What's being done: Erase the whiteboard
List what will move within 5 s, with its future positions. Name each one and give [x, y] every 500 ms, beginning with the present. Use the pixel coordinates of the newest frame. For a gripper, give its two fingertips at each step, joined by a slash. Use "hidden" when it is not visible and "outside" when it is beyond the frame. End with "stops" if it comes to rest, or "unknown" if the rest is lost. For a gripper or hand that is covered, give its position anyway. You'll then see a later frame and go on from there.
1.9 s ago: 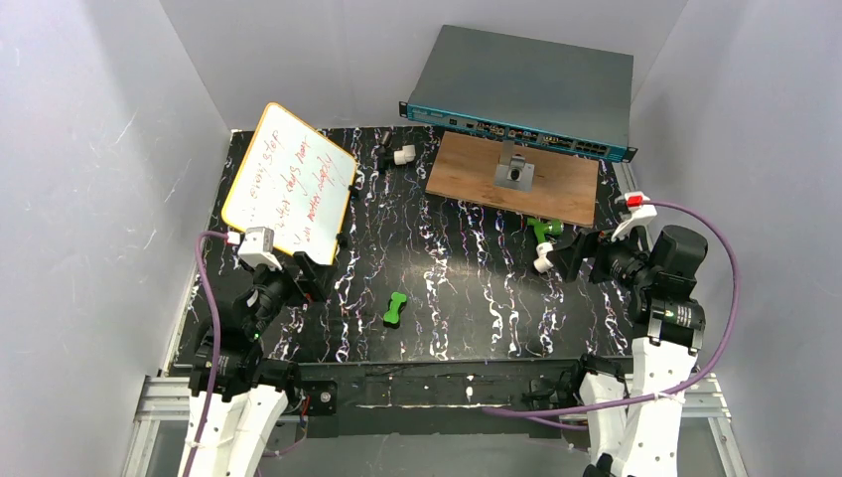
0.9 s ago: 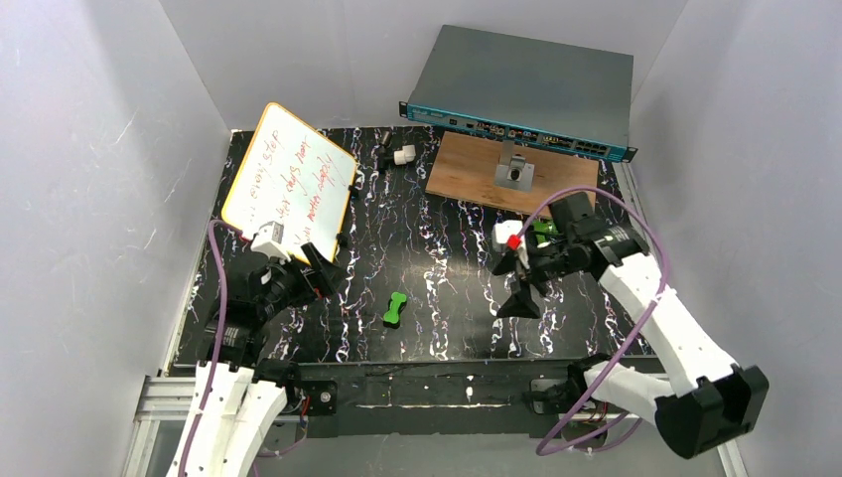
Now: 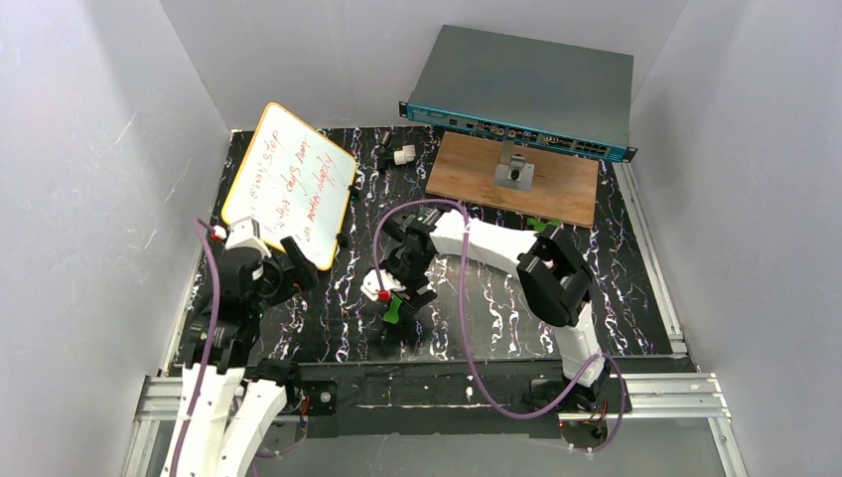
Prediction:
yellow-framed whiteboard: [292, 186] [292, 186] [292, 186] [292, 186] [292, 186] [283, 183] [289, 172] [305, 170] [376, 211] [439, 263] [451, 268]
green bone-shaped eraser: [395, 310] hidden [418, 311] [436, 303] [437, 299] [437, 298] [441, 298] [452, 304] [485, 295] [467, 257] [423, 245]
robot's left gripper: [273, 279]/[313, 263] [268, 287]/[308, 271] [282, 290]/[316, 270] [296, 282]/[315, 261] [296, 256]/[308, 245] [304, 235]/[305, 234] [303, 227]/[305, 226] [312, 228]/[313, 228] [350, 260]/[351, 260] [398, 307]/[399, 307] [410, 307]/[411, 307]
robot's right gripper: [412, 315]/[386, 292] [403, 321]/[389, 310] [419, 312]/[419, 311] [434, 302]/[434, 301] [433, 300]/[433, 298] [434, 299]/[434, 297] [440, 299]/[439, 297] [451, 306]/[451, 305] [478, 301]/[477, 299] [477, 262]/[477, 260] [414, 245]/[414, 244]

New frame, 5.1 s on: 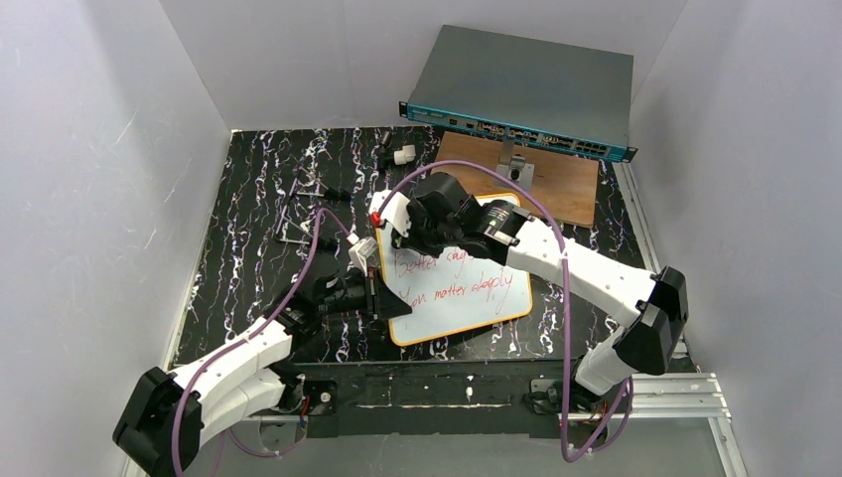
robot's right gripper: [411, 240]/[411, 238] [410, 243]/[410, 242] [412, 226]/[413, 225] [403, 244]/[403, 243] [396, 261]/[397, 259] [398, 248]/[399, 247] [420, 223]/[421, 222] [411, 219]/[411, 217] [410, 240]/[411, 238] [417, 236]/[418, 234] [425, 224]/[426, 223]

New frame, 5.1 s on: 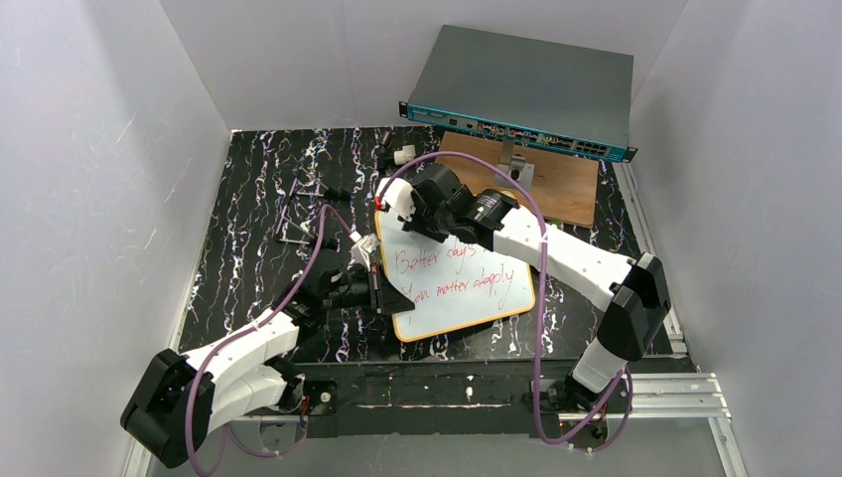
robot's right gripper: [425, 224]/[426, 223] [426, 226]/[427, 224] [429, 236]/[430, 234] [436, 217]/[436, 216] [437, 233]/[437, 232] [441, 233]/[441, 232] [447, 217]/[447, 216] [439, 221]/[440, 219] [441, 228]/[442, 227] [451, 211]/[452, 209] [446, 233]/[446, 232]

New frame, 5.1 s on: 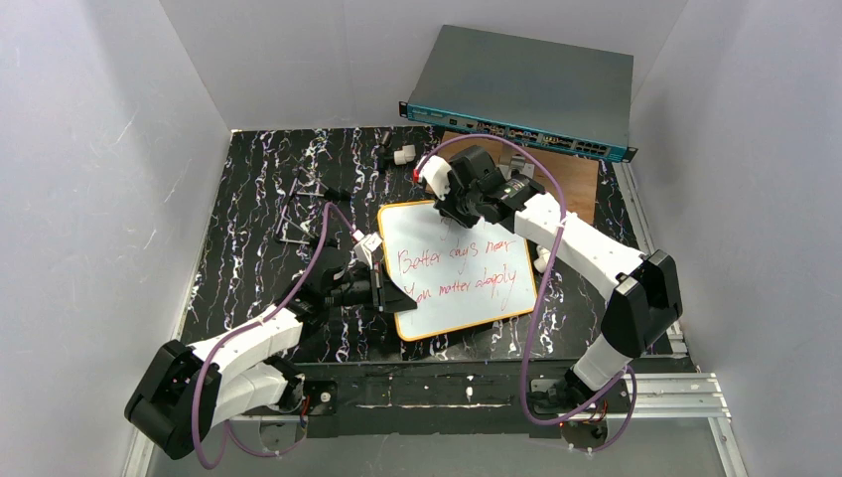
green bone-shaped eraser: [457, 213] [451, 233] [454, 232] [455, 223] [456, 221] [455, 226] [457, 246] [455, 238] [466, 225] stops
robot's right gripper: [456, 213]/[457, 212] [452, 230]/[452, 229] [455, 228]/[455, 227] [453, 221]/[454, 220] [455, 240]/[455, 238] [456, 230]/[456, 228] [456, 241]/[456, 240] [454, 240]/[454, 239] [466, 225]/[467, 224] [465, 220]/[466, 219] [459, 234]/[460, 232]

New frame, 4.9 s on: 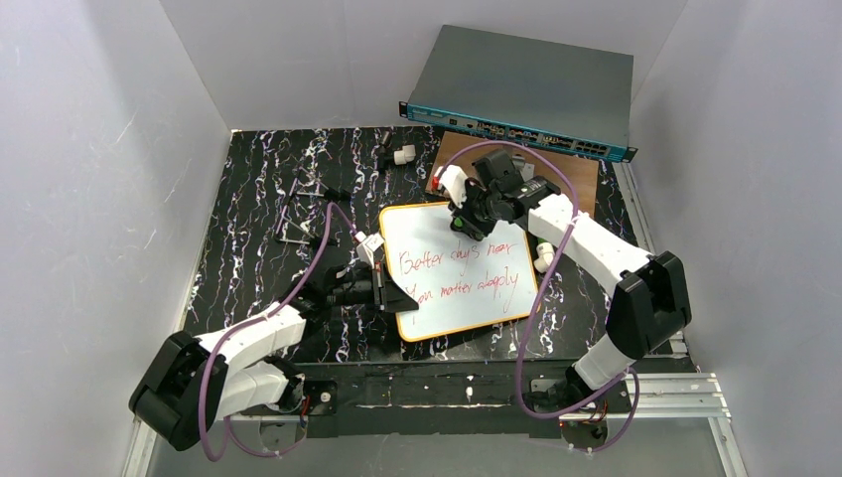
green bone-shaped eraser: [467, 228] [469, 220] [467, 232] [471, 220] [468, 235] [474, 227] [471, 235] [484, 234] [486, 226] [479, 221] [473, 220]
robot's right gripper: [466, 227]/[467, 226] [466, 215]/[467, 213] [465, 235]/[465, 233] [475, 215]/[475, 214] [469, 230]/[470, 229] [475, 223]/[475, 222] [478, 221]/[478, 220] [479, 242]/[480, 241] [488, 220]/[489, 218] [473, 232]/[473, 230] [467, 223]/[468, 222]

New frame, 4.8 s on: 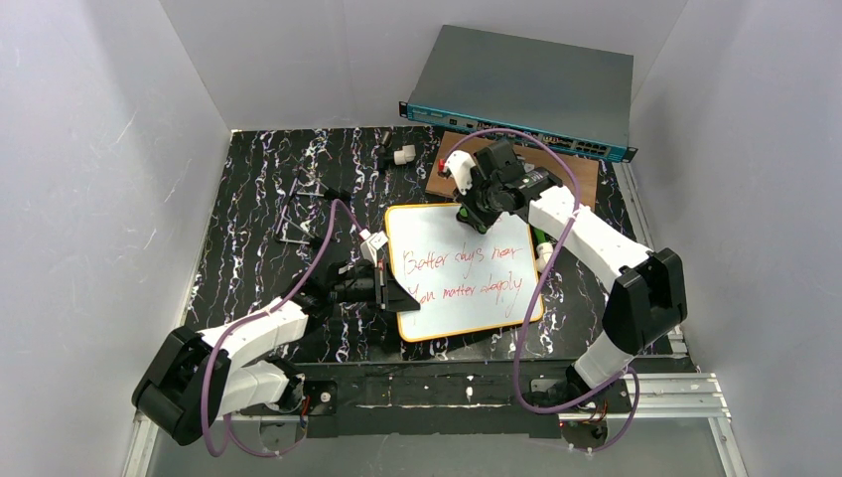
green bone-shaped eraser: [472, 219] [473, 221] [489, 225] [493, 229] [496, 233] [505, 229] [512, 232] [505, 245] [519, 232] [515, 240] [523, 232]
robot's right gripper: [474, 218]/[475, 217] [462, 230]/[463, 229] [491, 226]/[492, 225] [507, 220]/[508, 219] [496, 234]/[497, 233] [507, 233]/[508, 232] [518, 227]/[519, 226] [505, 244]/[505, 243] [517, 234]/[518, 233] [521, 226]/[522, 225] [514, 246]/[514, 245]

